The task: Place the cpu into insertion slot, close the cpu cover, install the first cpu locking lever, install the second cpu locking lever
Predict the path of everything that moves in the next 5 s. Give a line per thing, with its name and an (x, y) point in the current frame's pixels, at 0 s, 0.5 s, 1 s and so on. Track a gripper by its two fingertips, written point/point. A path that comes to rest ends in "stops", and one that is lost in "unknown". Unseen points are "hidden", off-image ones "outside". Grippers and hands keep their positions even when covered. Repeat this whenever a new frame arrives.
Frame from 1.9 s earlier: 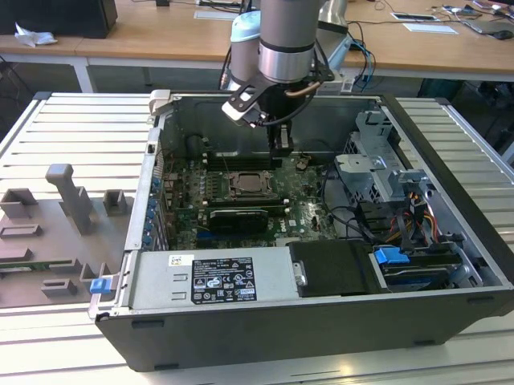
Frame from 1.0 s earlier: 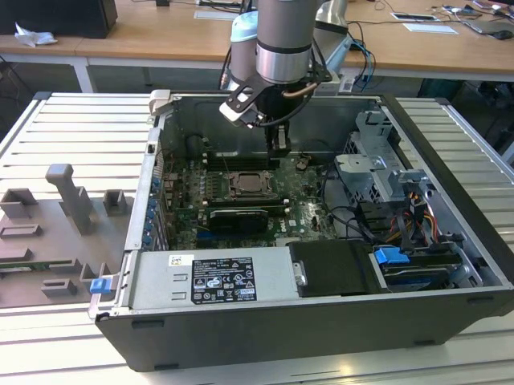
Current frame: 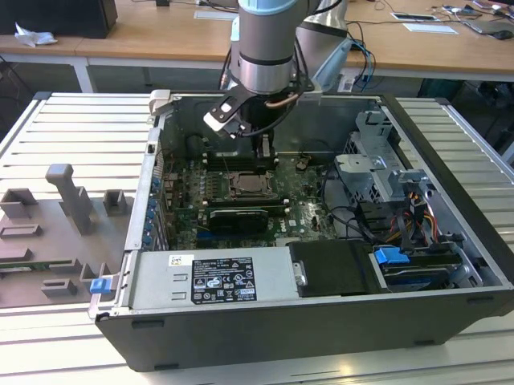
metal cpu locking lever: (259, 181) (254, 187) (251, 190) stops
gripper: (262, 174)/(262, 174) (255, 177)/(255, 177) (254, 177)/(254, 177) (252, 177)/(252, 177) stops

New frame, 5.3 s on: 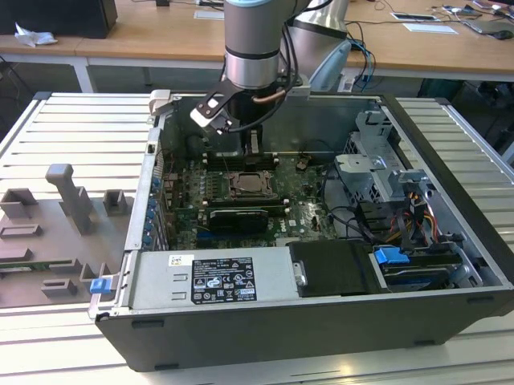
gripper: (250, 173)/(250, 173) (251, 171)/(251, 171) (251, 170)/(251, 169) (251, 168)/(251, 168) (251, 165)/(251, 165) (252, 155)/(252, 155) stops

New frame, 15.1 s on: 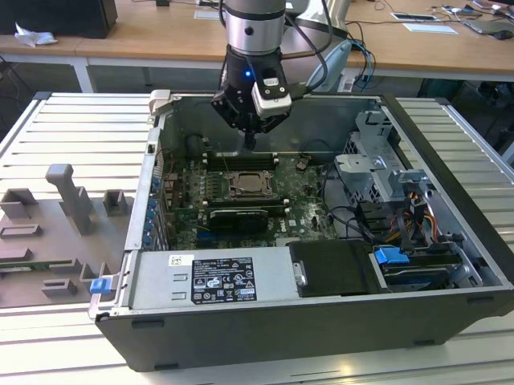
gripper: (251, 150)/(250, 149) (250, 149)/(250, 149) (250, 149)/(250, 149) (250, 149)/(250, 149) (250, 149)/(249, 149) (249, 149)/(249, 149) (248, 149)/(247, 149) (242, 149)/(241, 149) (231, 149)/(231, 149) (216, 152)/(215, 152) (214, 155)/(213, 155)

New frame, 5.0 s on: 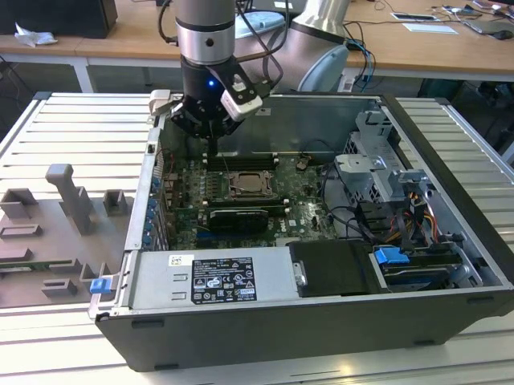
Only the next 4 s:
metal cpu locking lever: (226, 164) (226, 164) (226, 164) (226, 164) (226, 164) (227, 164) (233, 164) (238, 165) (244, 165)
gripper: (214, 155)/(213, 155) (214, 156)/(213, 156) (214, 156)/(213, 156) (213, 156)/(213, 156) (213, 156)/(213, 156) (213, 155)/(213, 155) (215, 155)/(214, 155) (224, 155)/(224, 155) (234, 156)/(234, 156)

